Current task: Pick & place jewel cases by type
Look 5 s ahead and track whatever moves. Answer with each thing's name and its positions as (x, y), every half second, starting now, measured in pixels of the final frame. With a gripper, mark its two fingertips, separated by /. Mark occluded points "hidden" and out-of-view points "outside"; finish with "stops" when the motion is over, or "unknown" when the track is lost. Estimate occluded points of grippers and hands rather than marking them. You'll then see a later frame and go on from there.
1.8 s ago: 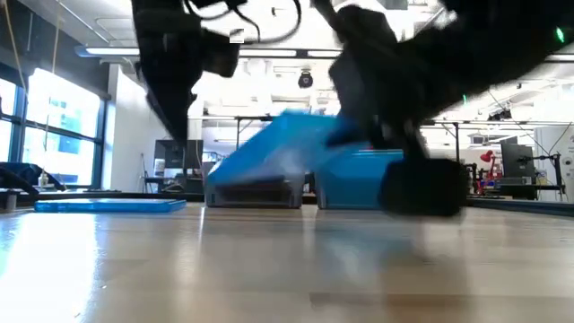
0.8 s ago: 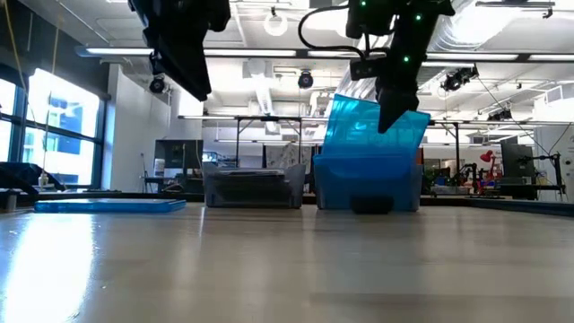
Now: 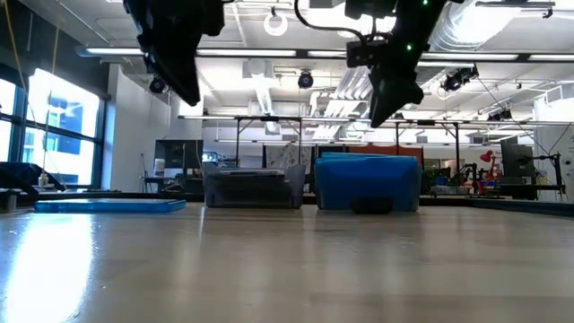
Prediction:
translucent blue jewel case: (111, 205) (111, 205) (111, 205) (111, 205) (146, 209) (174, 212) (182, 213) (190, 213) (203, 215) (198, 210) (182, 197)
robot's left gripper: (197, 104)/(200, 100) (121, 153)/(123, 155) (85, 166)/(90, 171) (97, 178)/(104, 184) (101, 206)/(110, 209) (170, 175)/(178, 173) (165, 182)/(174, 183) (174, 212)/(183, 210) (164, 213)/(174, 209) (181, 205)/(191, 198) (192, 201)/(200, 190)
robot's right gripper: (375, 129)/(373, 121) (307, 91)/(305, 90) (238, 112)/(239, 108) (237, 125)/(237, 120) (236, 123)/(235, 116) (241, 128)/(237, 121) (232, 190)/(226, 173) (236, 211)/(231, 196) (246, 220)/(237, 201) (254, 214)/(241, 191) (249, 209)/(238, 187)

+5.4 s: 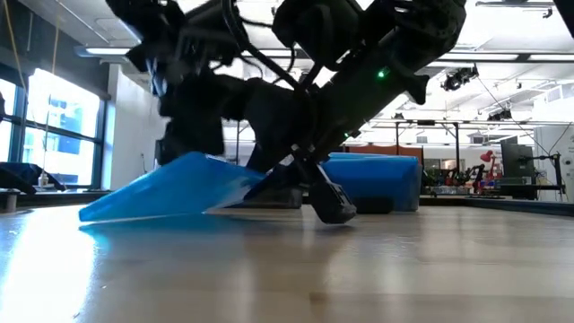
translucent blue jewel case: (178, 189) (243, 132) (304, 92) (347, 124) (380, 154) (372, 176) stops
robot's left gripper: (214, 170)/(219, 156) (215, 78)/(219, 63) (200, 54)/(203, 42) (197, 72)/(202, 64) (199, 80)/(204, 73) (195, 76)/(199, 71) (154, 39)/(156, 34) (150, 18)/(146, 8) (148, 36)/(142, 28) (146, 42)/(139, 36) (139, 33)/(129, 25)
robot's right gripper: (246, 200)/(241, 189) (270, 160)/(269, 156) (339, 83)/(339, 81) (398, 113)/(398, 112) (409, 146)/(407, 143) (407, 126)/(400, 118) (451, 37)/(449, 40) outside outside/(485, 3) (505, 5)/(483, 16) (505, 5)/(483, 16)

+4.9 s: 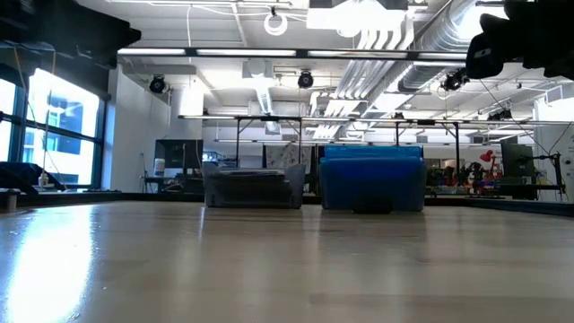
robot's left gripper: (140, 34)/(130, 26) (134, 53)/(124, 46) (117, 23)/(100, 15) outside (110, 56)/(90, 47) stops

